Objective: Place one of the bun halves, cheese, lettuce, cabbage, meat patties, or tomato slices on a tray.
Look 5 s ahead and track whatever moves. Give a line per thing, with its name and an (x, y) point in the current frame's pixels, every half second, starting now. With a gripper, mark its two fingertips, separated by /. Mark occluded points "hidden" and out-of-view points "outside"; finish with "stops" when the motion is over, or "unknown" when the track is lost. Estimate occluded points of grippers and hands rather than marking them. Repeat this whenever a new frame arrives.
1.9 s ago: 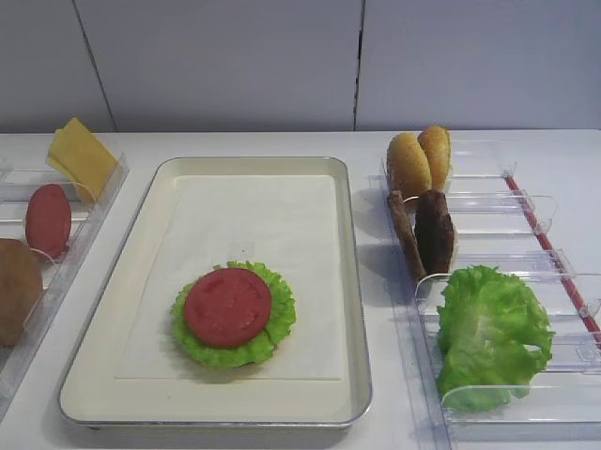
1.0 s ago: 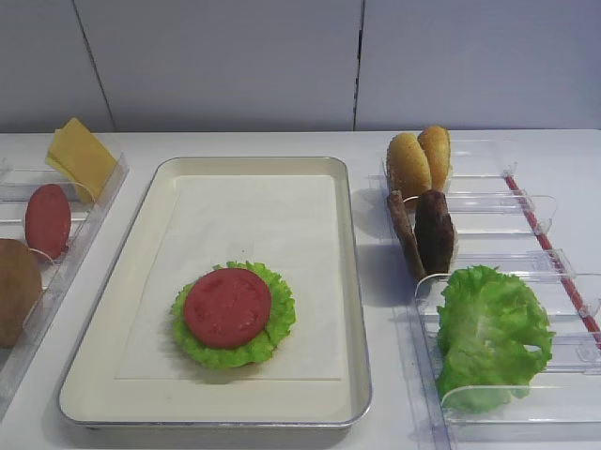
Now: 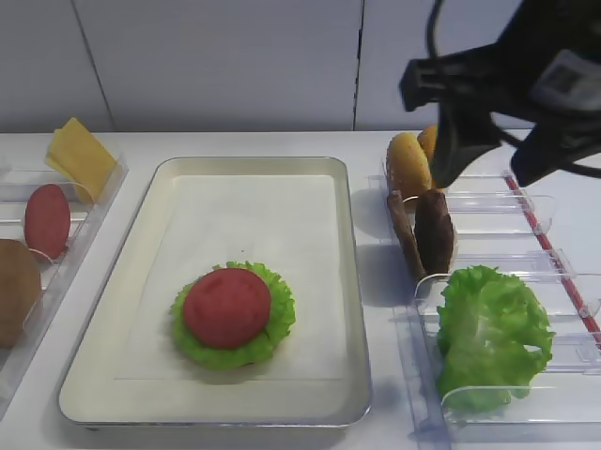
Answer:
brown meat patty: (407, 237) (407, 237) (407, 237) (407, 237) (407, 237) (411, 235) (397, 219) (268, 199) (155, 253) (199, 197) (215, 234)
robot's right gripper: (438, 176)/(503, 174) (365, 185)/(421, 183) (363, 203)/(414, 198) (362, 220)/(409, 215) (376, 224)/(398, 221) (390, 220)/(407, 218) (394, 183)/(413, 182) (257, 160)/(276, 164) (166, 213)/(182, 220) (220, 164)/(231, 175) (242, 196)/(251, 207)

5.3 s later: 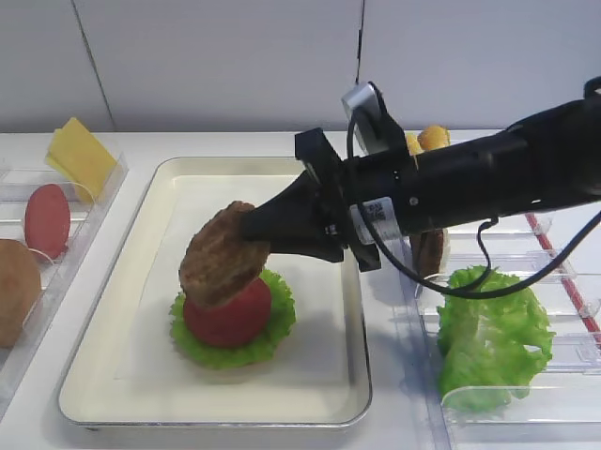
brown meat patty: (224, 254) (226, 268) (228, 282) (223, 279) (216, 272) (217, 277) (220, 287) (223, 297) stops
robot's right gripper: (246, 224)/(255, 235) (249, 252)/(257, 263) (250, 253)/(258, 263) (246, 256)/(255, 267) (232, 228)/(241, 240) (232, 257)/(241, 268) (235, 265)/(244, 275) (245, 270)/(254, 280) stops

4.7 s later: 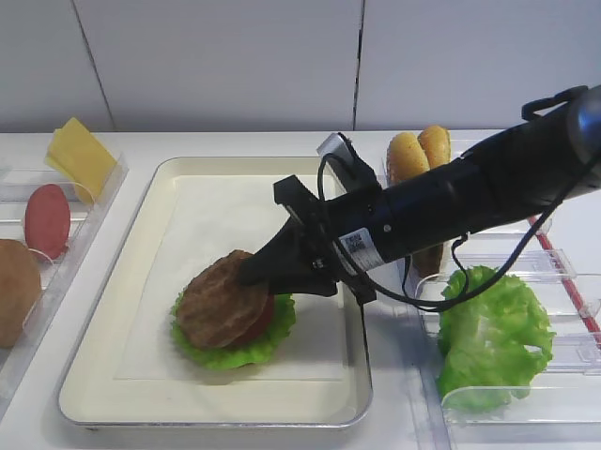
robot's right gripper: (246, 274)/(256, 283) (247, 273)/(257, 283) (244, 269)/(261, 286) (246, 269)/(263, 285) (259, 284)/(278, 298) (266, 276)/(286, 288) (273, 257)/(295, 269) (321, 208)/(349, 216) (444, 131)/(479, 134) (599, 180)/outside outside

